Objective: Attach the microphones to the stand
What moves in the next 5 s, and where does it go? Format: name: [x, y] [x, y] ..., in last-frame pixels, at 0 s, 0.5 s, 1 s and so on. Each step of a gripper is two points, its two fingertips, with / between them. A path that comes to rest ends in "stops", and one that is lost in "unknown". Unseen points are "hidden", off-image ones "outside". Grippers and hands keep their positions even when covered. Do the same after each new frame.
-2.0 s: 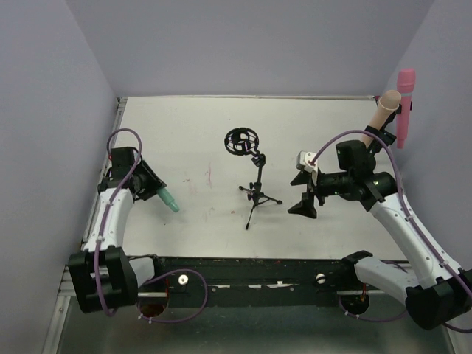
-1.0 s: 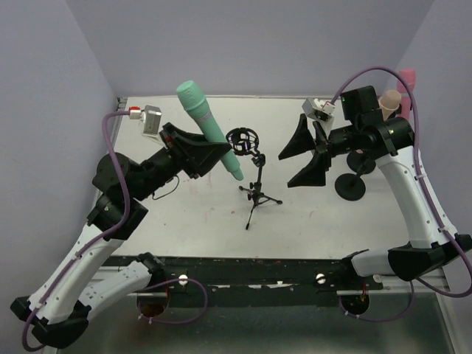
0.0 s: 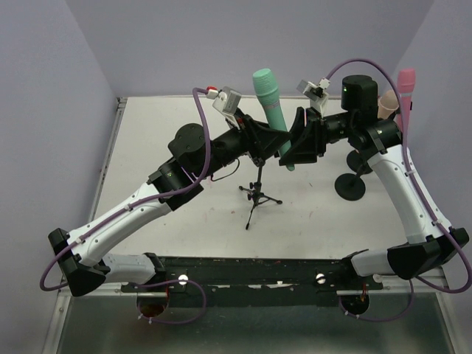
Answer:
green microphone: [275, 118] [275, 125] [276, 125] [276, 125] [277, 126] [260, 116] [241, 103] [229, 91] [233, 98] [235, 114] [237, 129]
robot's left gripper: [283, 128]/[291, 132] [267, 122]/[284, 136] [272, 120]/[286, 131] [275, 117]/[285, 124] [280, 117]/[286, 121] [248, 119]/[254, 125] [225, 97]/[234, 101] [228, 84]/[238, 87] [231, 90]/[241, 93] [237, 115]/[245, 118] [233, 123]/[249, 130]
robot's right gripper: [279, 162]/[274, 155] [279, 167]/[274, 161] [279, 167]/[274, 160] [280, 168]/[275, 161] [280, 169]/[275, 162] [282, 179]/[277, 155] [287, 206]/[287, 181] [286, 212]/[286, 188] stops

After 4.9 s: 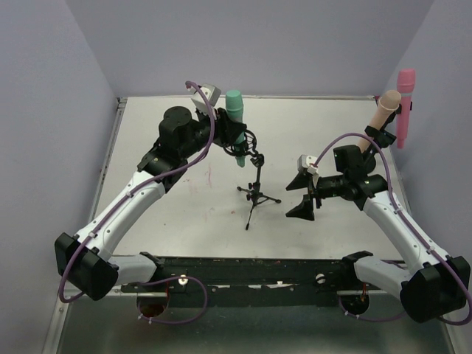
green microphone: [237, 127] [238, 134] [238, 140] [239, 145] [239, 145] [239, 145] [240, 144] [264, 124] [292, 102] [318, 84] [329, 85]
black tripod microphone stand: [253, 177] [253, 177] [252, 177] [252, 177] [252, 177] [252, 177] [252, 176] [270, 155] [291, 131] [310, 112] [316, 115]
robot's left gripper: [238, 121]/[246, 125] [225, 121]/[245, 131] [198, 138]/[222, 152] [215, 178]/[231, 193] [214, 177]/[231, 192] [206, 178]/[225, 191] [204, 178]/[223, 191] [201, 180]/[220, 192] [197, 182]/[216, 194] stops
robot's right gripper: [286, 213]/[287, 189] [286, 213]/[286, 189] [286, 216]/[286, 192] [285, 217]/[283, 193] [268, 194]/[267, 171] [255, 181]/[258, 163] [251, 177]/[252, 170] [254, 168]/[255, 165] [283, 125]/[285, 123] [306, 109]/[309, 107] [309, 111]/[315, 108]

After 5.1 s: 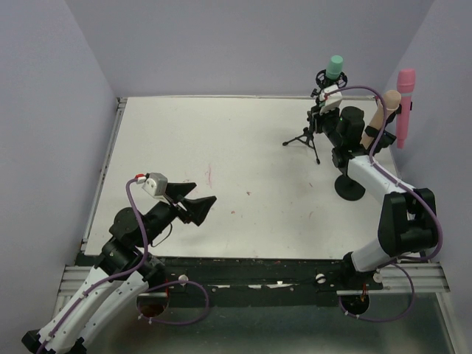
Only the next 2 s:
robot's left gripper: [196, 184]/[215, 196] [194, 184]/[213, 197] [192, 186]/[211, 199] [166, 153]/[193, 160] [159, 153]/[186, 161]
robot's right gripper: [307, 112]/[316, 108] [308, 114]/[322, 109] [309, 130]/[325, 123] [314, 150]/[335, 130] [342, 131]/[373, 122]

